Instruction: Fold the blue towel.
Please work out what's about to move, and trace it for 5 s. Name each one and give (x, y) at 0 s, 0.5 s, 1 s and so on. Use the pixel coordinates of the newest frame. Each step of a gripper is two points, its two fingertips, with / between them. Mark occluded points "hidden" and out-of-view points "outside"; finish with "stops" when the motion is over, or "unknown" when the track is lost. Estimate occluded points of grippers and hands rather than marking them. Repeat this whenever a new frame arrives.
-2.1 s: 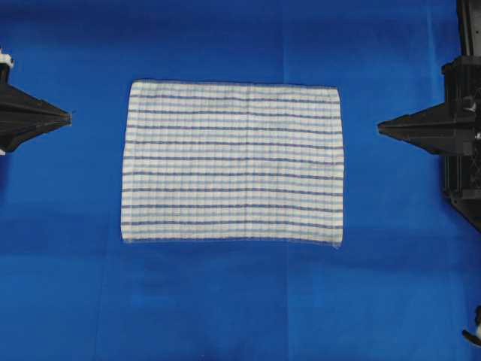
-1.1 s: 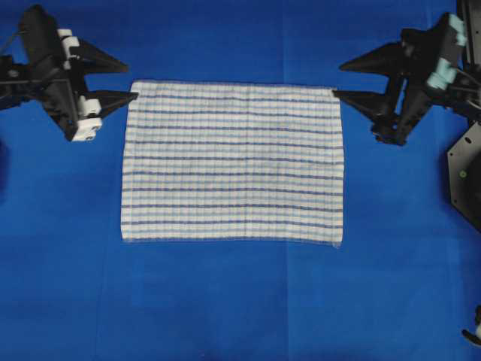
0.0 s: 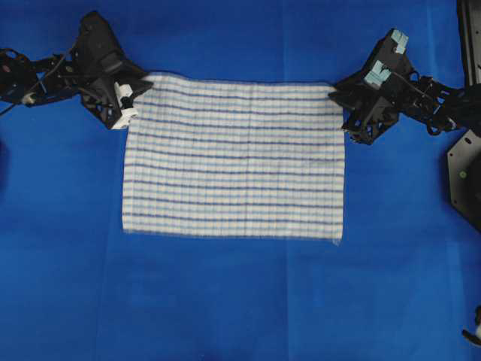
blue-striped white towel: (234, 158) (235, 156) (235, 156) (235, 160) (235, 178) (235, 194) stops
robot's left gripper: (145, 77)/(150, 87) (145, 84)/(147, 89) (138, 80)/(140, 85) (138, 90)/(140, 95) (140, 148)/(140, 154) (138, 186)/(138, 192) (134, 199)/(133, 204) (134, 192)/(131, 220) (138, 165)/(136, 205) (145, 140)/(143, 181) (147, 133)/(149, 167)
robot's right gripper: (334, 96)/(340, 87) (335, 93)/(337, 90) (339, 88)/(341, 85) (336, 101)/(338, 98) (345, 143)/(346, 139) (346, 184)/(346, 181) (340, 199)/(341, 195) (337, 229)/(341, 193) (332, 219)/(336, 179) (326, 181)/(335, 142) (320, 169)/(334, 135)

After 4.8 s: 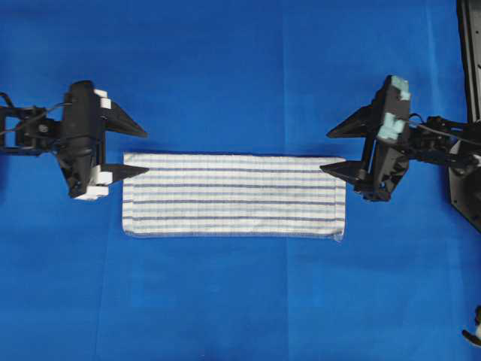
blue-striped white towel: (234, 196) (234, 195) (234, 195) (235, 191) (236, 185) (241, 166) (247, 145) (262, 130) (285, 128) (270, 133) (255, 138)
robot's left gripper: (145, 134)/(146, 172) (148, 147)/(149, 158) (147, 153)/(147, 157) (147, 149)/(148, 152) (144, 144)/(145, 148) (157, 167)/(157, 171) (203, 197)/(203, 202) (264, 219)/(264, 224) (302, 225)/(302, 230) (289, 223)/(289, 228) (247, 219)/(247, 223)
robot's right gripper: (321, 169)/(334, 133) (320, 162)/(329, 143) (324, 159)/(325, 157) (325, 157)/(326, 155) (331, 156)/(332, 154) (320, 116)/(321, 115) (293, 65)/(294, 63) (284, 33)/(285, 31) (285, 24)/(287, 22) (269, 26)/(271, 24) (233, 29)/(235, 27)

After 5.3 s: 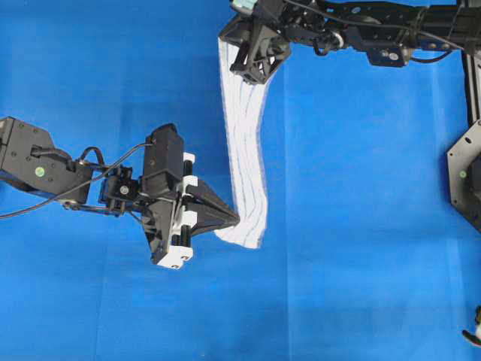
blue-striped white towel: (246, 141) (242, 141) (229, 144) (221, 147) stops
robot's left gripper: (237, 221)/(237, 225) (235, 222)/(235, 226) (215, 207)/(217, 248) (183, 165)/(184, 205) (169, 102)/(172, 146) (173, 72)/(181, 114) (180, 24)/(197, 57) (188, 26)/(205, 55) (204, 45)/(207, 50) (205, 46)/(207, 50) (196, 39)/(198, 43)
robot's right gripper: (223, 33)/(224, 31) (216, 36)/(217, 34) (199, 53)/(218, 15) (220, 46)/(240, 7) (271, 61)/(290, 19) (273, 64)/(293, 25) (261, 57)/(285, 29) (254, 59)/(279, 35) (262, 52)/(273, 42) (260, 52)/(264, 48) (255, 51)/(258, 47)

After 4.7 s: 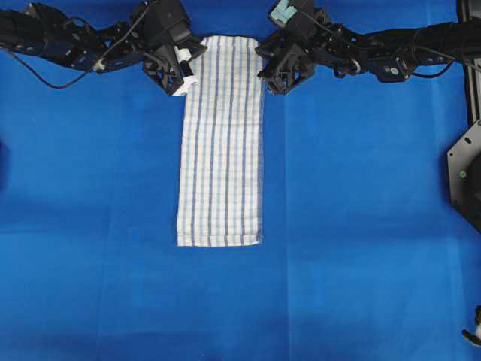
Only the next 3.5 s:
blue-striped white towel: (222, 142) (220, 144) (220, 165) (220, 187) (219, 192) stops
robot's left gripper: (204, 44)/(207, 49) (195, 51)/(197, 56) (192, 116)/(192, 122) (189, 188)/(188, 194) (191, 209)/(190, 215) (190, 215)/(190, 221) (190, 201)/(187, 234) (179, 190)/(173, 241)
robot's right gripper: (259, 51)/(262, 47) (253, 59)/(256, 54) (256, 120)/(258, 115) (256, 175)/(257, 169) (258, 197)/(259, 191) (257, 204)/(259, 197) (254, 223)/(262, 180) (267, 219)/(270, 173)

